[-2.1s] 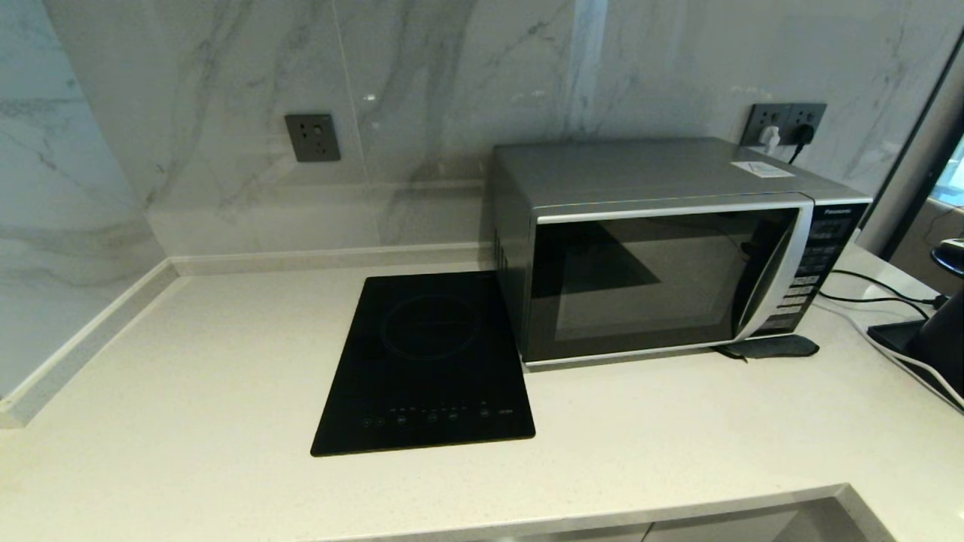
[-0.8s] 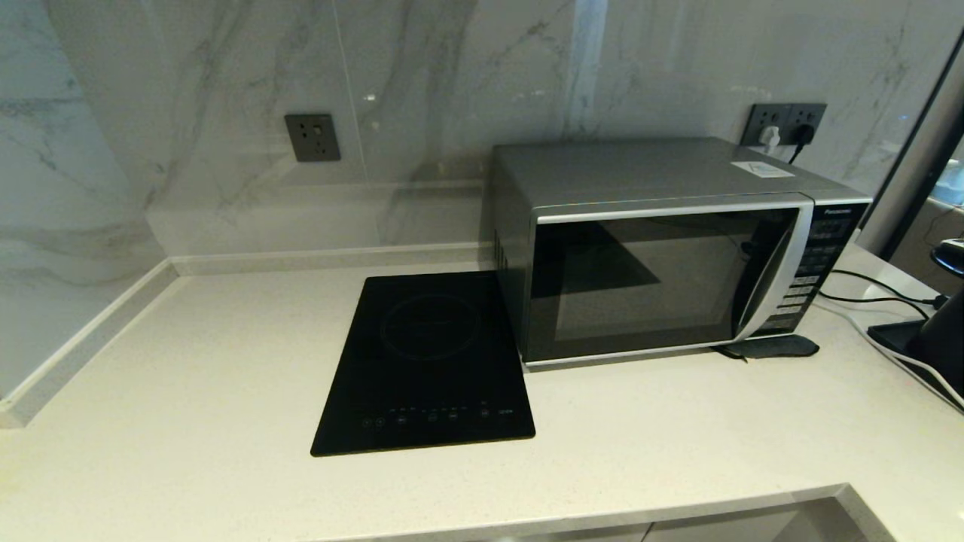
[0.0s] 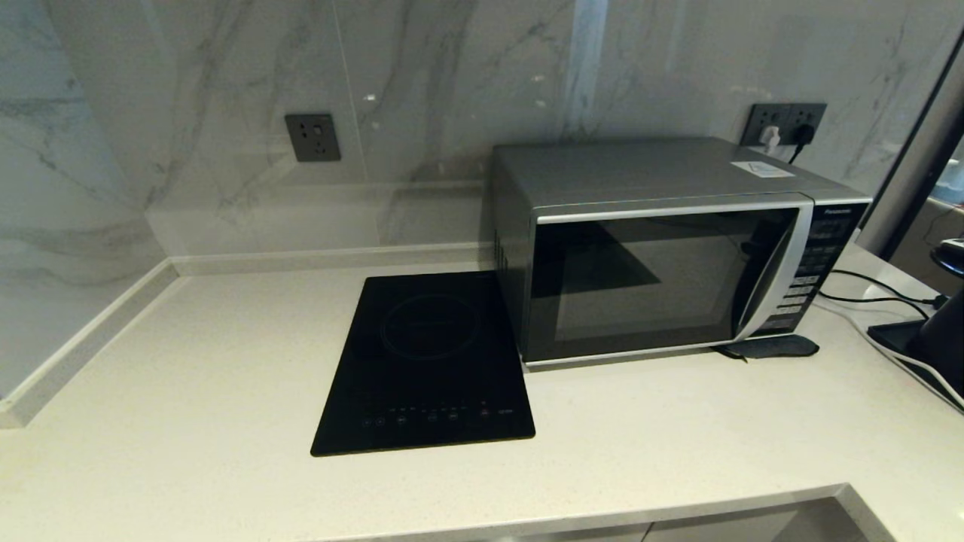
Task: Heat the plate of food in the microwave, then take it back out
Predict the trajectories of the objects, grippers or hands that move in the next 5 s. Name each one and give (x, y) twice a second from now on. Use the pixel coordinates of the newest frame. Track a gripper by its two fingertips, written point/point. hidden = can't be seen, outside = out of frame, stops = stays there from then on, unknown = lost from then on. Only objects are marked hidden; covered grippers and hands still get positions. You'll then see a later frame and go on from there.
robot's right gripper: outside outside outside outside outside (902, 252)/outside (823, 272)/(933, 292) (780, 262)/(877, 280) (778, 258)/(868, 274) (769, 259)/(853, 273) (770, 263)/(851, 277)

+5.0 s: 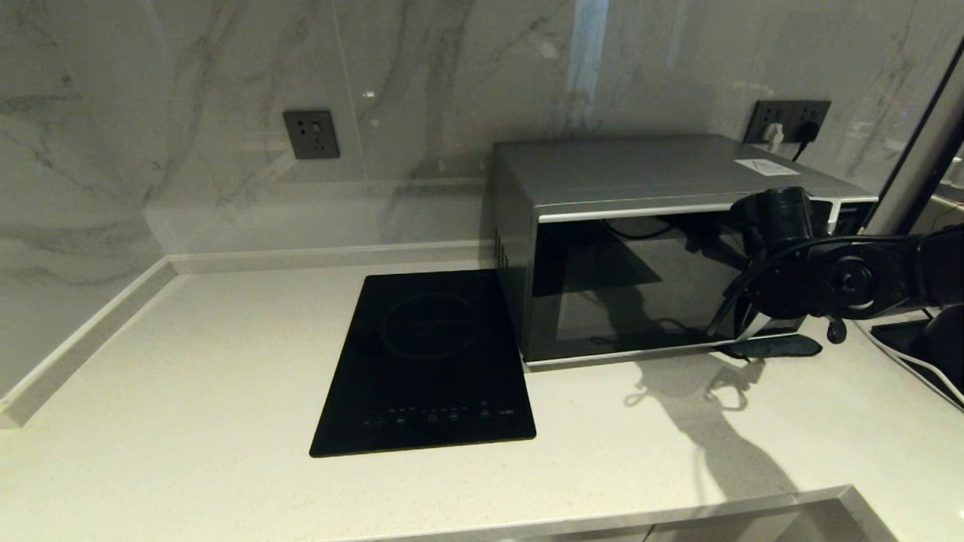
robot's right gripper: (770, 263)/(851, 277) (783, 266)/(864, 281) (787, 262)/(860, 277) (800, 265)/(840, 273) (798, 262)/(833, 269) (798, 262)/(810, 264) (794, 262)/(807, 264) (796, 267)/(809, 269) (793, 266)/(806, 268) (798, 263)/(811, 265) (802, 263)/(816, 264)

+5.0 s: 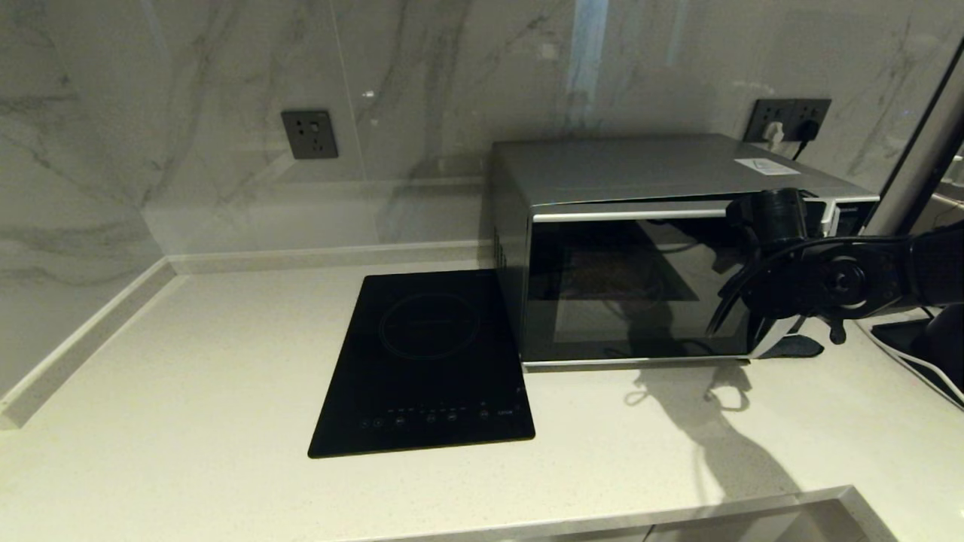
microwave door: (669, 286) (669, 286) (669, 286) (669, 286) (669, 286) (669, 286) (669, 286) (669, 286) (669, 286) (672, 288) (684, 299)
robot's right gripper: (802, 263)/(816, 264) (785, 259)/(843, 266) (809, 233)/(898, 246) (902, 111)/outside (931, 70)/outside (877, 98)/(880, 99) (832, 133)/(835, 134) (804, 162)/(806, 162) (793, 175)/(795, 176) (790, 190)/(792, 190) (813, 217)/(815, 218)

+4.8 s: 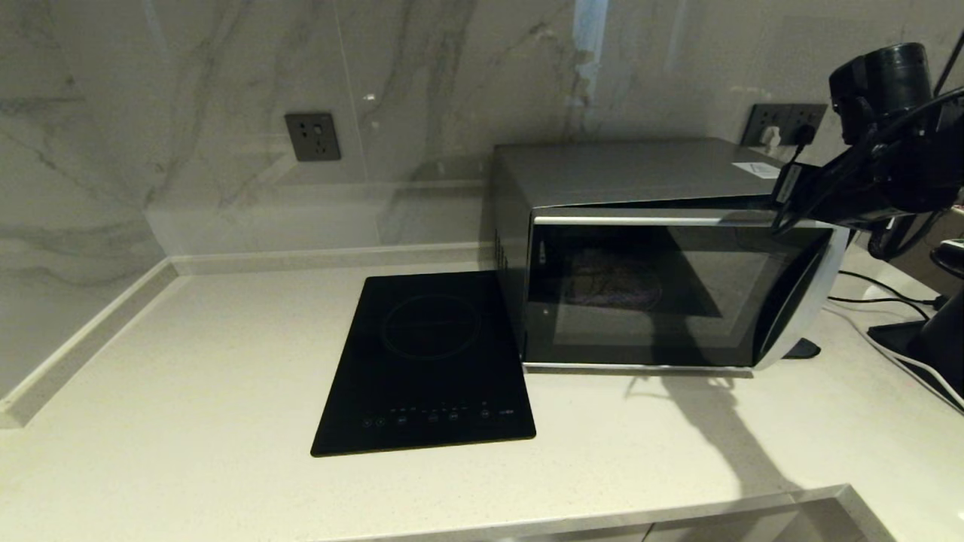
microwave door: (678, 294) (692, 307) (703, 322) (706, 327) (708, 332) (709, 344) (709, 357) (681, 375) (649, 393) (617, 411) (581, 416)
robot's right gripper: (801, 211)/(803, 212) (845, 214)/(847, 215) (936, 238)/(939, 239) (932, 193)/(935, 193) (842, 214)/(844, 214) (832, 244)/(834, 245) (841, 279)/(844, 280) (823, 335)/(826, 335) (766, 369)/(769, 370) (708, 373)/(711, 373) (673, 378)/(675, 379)

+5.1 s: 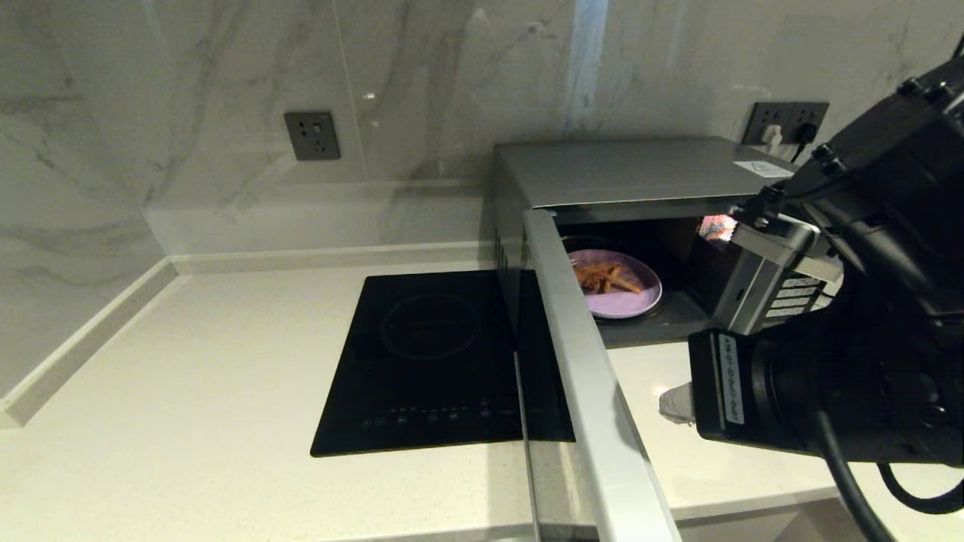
robot's right gripper: (677, 380)/(680, 380) (772, 351)/(775, 352) (859, 402)/(862, 403) (910, 410)/(950, 435) (817, 343)/(888, 394) (726, 287)/(784, 340) (676, 282)/(727, 330) (660, 279)/(706, 322) (645, 284)/(690, 324) (639, 292)/(683, 330) (639, 302)/(685, 339)

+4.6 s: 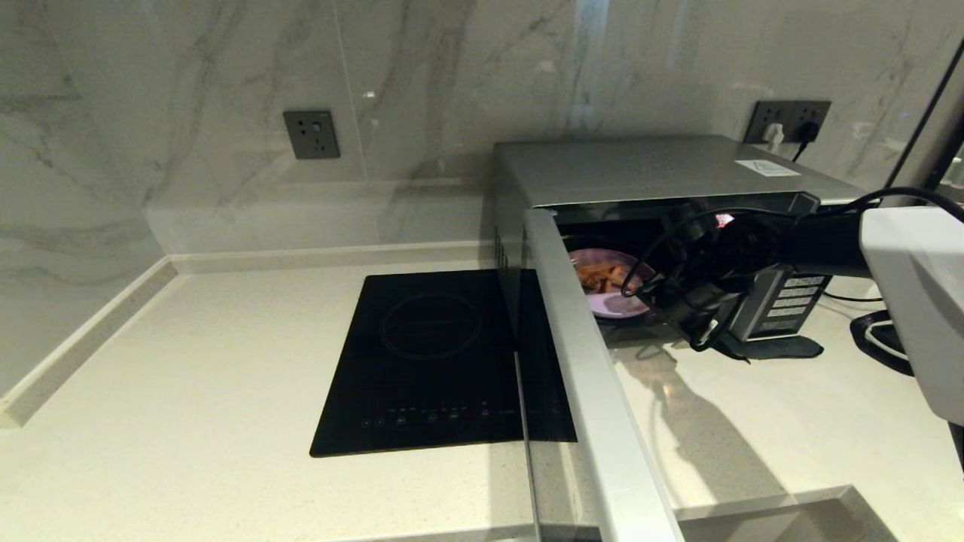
purple plate of food: (607, 283) (608, 284) (608, 284) (608, 285) (608, 285) (610, 286) (613, 289) (616, 292) (626, 298) (638, 303) (651, 309)
robot's right gripper: (639, 294)/(683, 332) (639, 302)/(685, 339) (644, 302)/(692, 339) (639, 302)/(688, 336) (640, 298)/(689, 333) (646, 299)/(681, 324) (659, 315)/(660, 316) (660, 316)/(662, 317) (683, 309)/(685, 309) (698, 310)/(700, 311) (721, 309)/(723, 310)

